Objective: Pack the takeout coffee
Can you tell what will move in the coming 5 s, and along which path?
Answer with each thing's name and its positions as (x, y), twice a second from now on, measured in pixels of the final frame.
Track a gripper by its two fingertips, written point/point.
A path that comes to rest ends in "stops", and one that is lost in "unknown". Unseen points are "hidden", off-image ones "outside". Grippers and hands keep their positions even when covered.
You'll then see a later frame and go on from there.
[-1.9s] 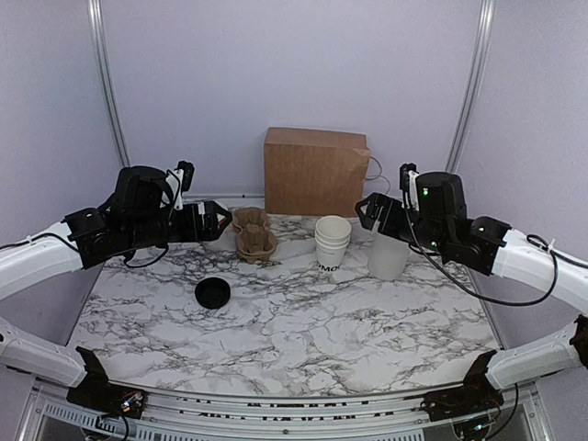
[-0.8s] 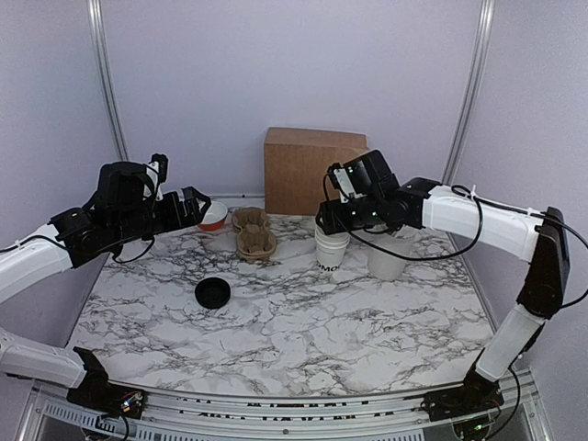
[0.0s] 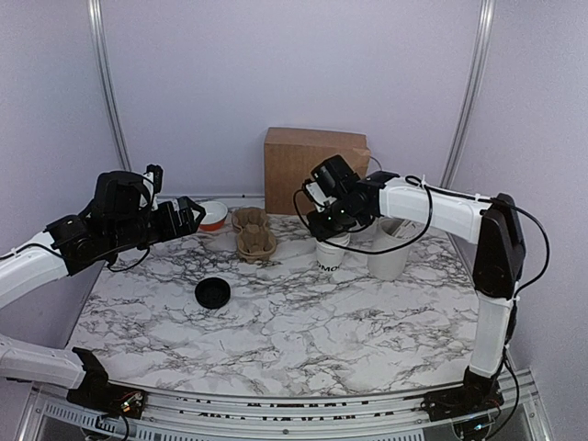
white paper cup: (333, 239) (334, 238) (333, 236) (335, 234) (336, 231) (337, 226) (339, 213) (321, 237) (305, 282) (301, 298) (300, 299)
robot's left gripper: (171, 222)/(203, 212) (170, 222)/(202, 211) (170, 222)/(202, 211) (170, 222)/(202, 211) (170, 223)/(202, 212) (172, 225)/(204, 214) (175, 228)/(207, 217) (169, 250)/(202, 240) (166, 278)/(197, 271) (168, 281)/(199, 275) (174, 283)/(196, 279)
robot's right gripper: (313, 233)/(322, 229) (317, 230)/(320, 228) (317, 229)/(322, 227) (319, 233)/(320, 233) (321, 229)/(322, 229) (323, 221)/(323, 221) (327, 204)/(327, 204) (308, 214)/(308, 214) (289, 285)/(289, 285) (283, 297)/(290, 292) (274, 280)/(291, 270)

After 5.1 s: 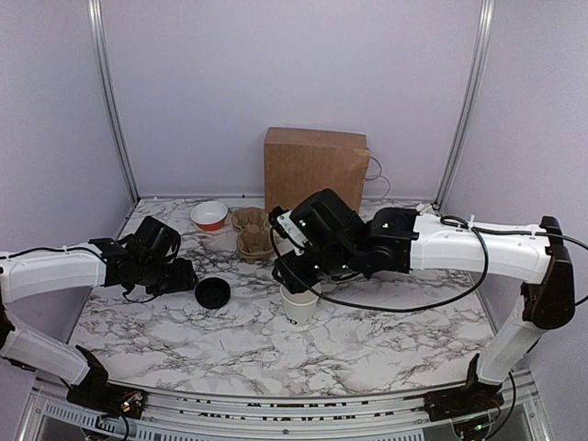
black cup lid: (212, 292) (212, 292) (212, 292) (213, 292) (213, 287) (212, 280) (211, 274) stops
black cup lid: (212, 294) (212, 294) (212, 294) (213, 294) (213, 289) (213, 283) (213, 276) (215, 275) (216, 275) (216, 275) (215, 281)
robot's left gripper: (175, 284)/(196, 280) (183, 289)/(199, 287) (193, 288)/(203, 287) (194, 286)/(203, 286) (198, 287)/(200, 287) (196, 281)/(198, 281) (196, 273)/(198, 273) stops
robot's right gripper: (274, 275)/(294, 265) (307, 243)/(329, 236) (317, 237)/(340, 232) (318, 237)/(342, 232) (319, 237)/(342, 232) (318, 238)/(342, 232) (258, 251)/(279, 247) (222, 265)/(237, 266) (222, 262)/(233, 264) (223, 263)/(232, 265) (227, 264)/(229, 264)

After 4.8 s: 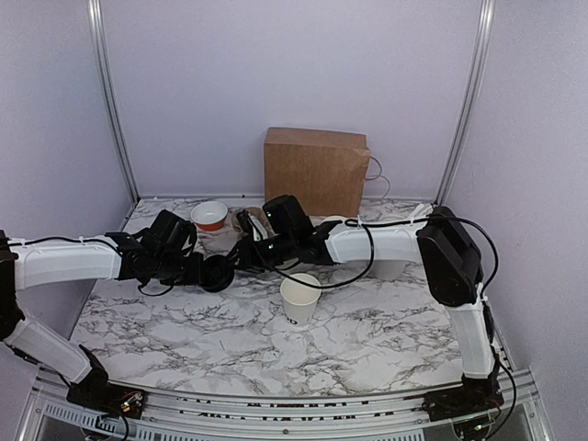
black cup lid: (216, 272) (213, 270) (220, 253) (249, 230) (284, 214) (290, 212) (292, 210) (292, 210) (292, 210) (292, 208) (297, 211)
robot's left gripper: (200, 274)/(202, 274) (195, 273)/(206, 273) (191, 259)/(209, 257) (203, 234)/(218, 225) (243, 212)/(248, 193) (271, 213)/(274, 192) (281, 212)/(283, 192) (285, 203)/(286, 189) (286, 202)/(287, 193) (288, 197)/(288, 194) (291, 198)/(291, 196)
robot's right gripper: (225, 264)/(231, 265) (226, 262)/(227, 262) (233, 255)/(234, 255) (262, 205)/(263, 204) (295, 216)/(297, 215) (299, 210)/(301, 209) (298, 210)/(299, 209) (298, 211)/(299, 210) (298, 211)/(299, 210) (293, 217)/(302, 209) (293, 221)/(320, 200)

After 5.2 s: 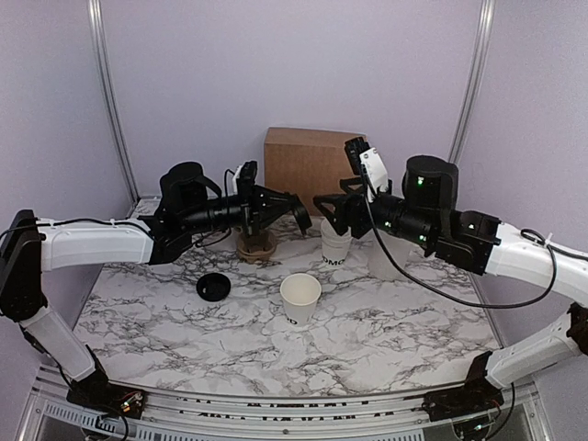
black cup lid: (300, 214) (300, 217) (304, 231) (305, 231) (306, 232) (307, 233) (309, 233) (309, 237) (305, 250) (301, 265) (303, 275)
robot's left gripper: (295, 203)/(295, 201) (294, 210)/(294, 209) (298, 226)/(297, 225) (299, 228)/(298, 227) (300, 229)/(300, 228) (304, 229)/(304, 229) (304, 228)/(301, 225) (292, 224)/(288, 215) (261, 233)/(263, 224) (239, 252)/(249, 247) (250, 259)/(262, 256)
robot's right gripper: (314, 201)/(339, 187) (320, 236)/(332, 214) (309, 255)/(319, 217) (306, 254)/(319, 218) (302, 255)/(315, 220) (304, 251)/(315, 222) (305, 248)/(317, 222) (307, 248)/(322, 226) (301, 262)/(318, 243) (297, 276)/(315, 259) (299, 283)/(317, 266)

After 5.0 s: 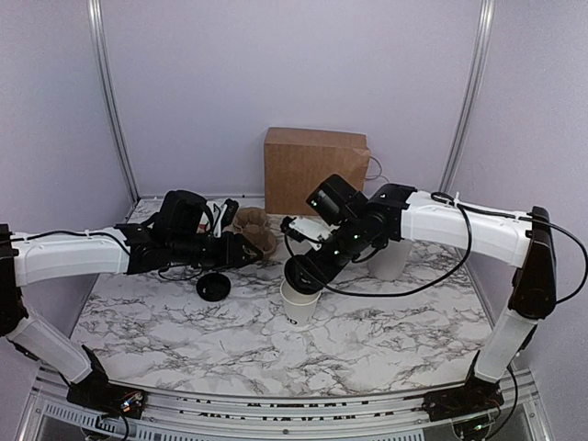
robot's left gripper: (249, 259)/(261, 256) (253, 265)/(266, 263) stops
robot's right gripper: (299, 283)/(317, 266) (298, 287)/(317, 271) (296, 288)/(315, 272) (294, 291)/(313, 274) (294, 294)/(313, 276) (291, 285)/(310, 267) (296, 289)/(315, 271) (296, 290)/(315, 271) (295, 293)/(315, 274) (293, 296)/(314, 276) (290, 293)/(313, 272)

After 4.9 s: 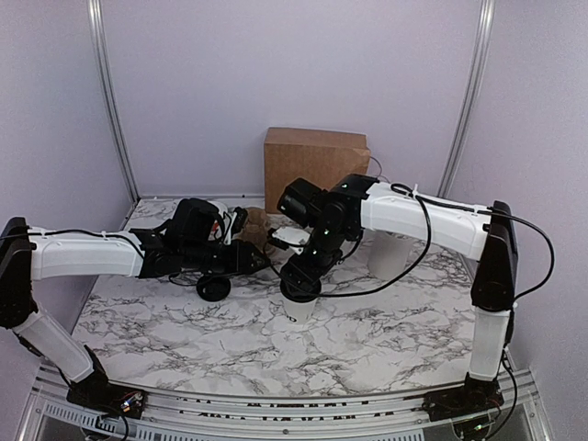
robot's left gripper: (257, 266)/(269, 264) (258, 273)/(273, 271) (268, 274)/(284, 273) (279, 269)/(291, 270) (283, 275)/(293, 275) (290, 274)/(299, 274) (291, 279)/(299, 279) (291, 279)/(299, 279) (290, 278)/(298, 277) (291, 278)/(299, 278) (292, 273)/(300, 273)
robot's right gripper: (291, 294)/(313, 273) (295, 283)/(320, 263) (312, 268)/(323, 266) (306, 267)/(308, 267) (306, 274)/(307, 275) (304, 280)/(304, 280) (303, 281)/(304, 281) (304, 281)/(305, 281) (303, 264)/(304, 265) (304, 273)/(304, 273) (305, 272)/(305, 272)

